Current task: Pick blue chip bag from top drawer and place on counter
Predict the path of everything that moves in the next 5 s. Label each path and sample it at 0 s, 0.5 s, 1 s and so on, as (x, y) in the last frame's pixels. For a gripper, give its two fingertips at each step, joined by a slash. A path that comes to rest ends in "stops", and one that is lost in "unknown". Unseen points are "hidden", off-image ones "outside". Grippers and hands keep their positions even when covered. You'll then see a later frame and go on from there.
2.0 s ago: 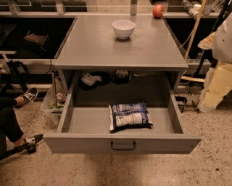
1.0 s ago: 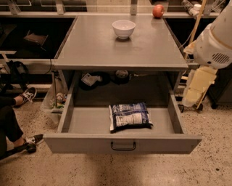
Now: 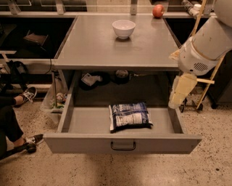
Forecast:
robot gripper: (173, 107)/(170, 57) (158, 111)/(157, 66) (140, 114)/(141, 77) (130, 118)/(134, 85) (129, 120)/(132, 87) (127, 124)/(130, 92) (125, 125)/(128, 94) (124, 129)/(127, 97) (123, 129)/(126, 100) (123, 126)/(125, 103) (123, 122)/(125, 106)

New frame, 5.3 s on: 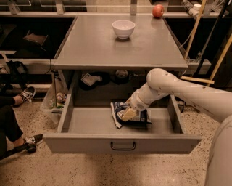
blue chip bag: (130, 114) (123, 112) (112, 103) (103, 94) (100, 92) (121, 87) (140, 89) (144, 87) (148, 85) (158, 68) (178, 28)
robot gripper: (124, 120)/(125, 108) (116, 117)/(118, 106) (104, 111)/(106, 101) (94, 104)/(96, 95) (91, 101)/(94, 92) (112, 96)/(114, 88) (133, 97)/(134, 89) (137, 94)/(138, 86) (141, 91)/(142, 84) (149, 75)/(150, 68) (162, 37)/(163, 30)

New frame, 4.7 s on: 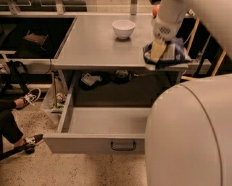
blue chip bag: (166, 53) (179, 23) (184, 8) (181, 13) (175, 21) (162, 39) (158, 43) (155, 50) (154, 53) stops
robot gripper: (154, 61)/(155, 54) (164, 32)/(165, 25) (167, 17)/(169, 10) (166, 20)/(167, 13) (162, 28)/(162, 21) (151, 41)/(152, 35) (148, 45)/(149, 38) (146, 51)/(147, 45) (145, 54)/(146, 47) stops

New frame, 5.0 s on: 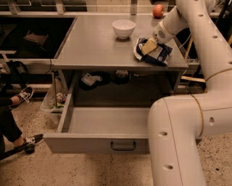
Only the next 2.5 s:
blue chip bag: (153, 52) (148, 53) (145, 53) (143, 54) stops
robot gripper: (143, 53)/(144, 46) (142, 55)/(142, 41) (146, 46)/(146, 27) (153, 31)/(154, 8) (171, 39)/(178, 16) (175, 62)/(182, 46)

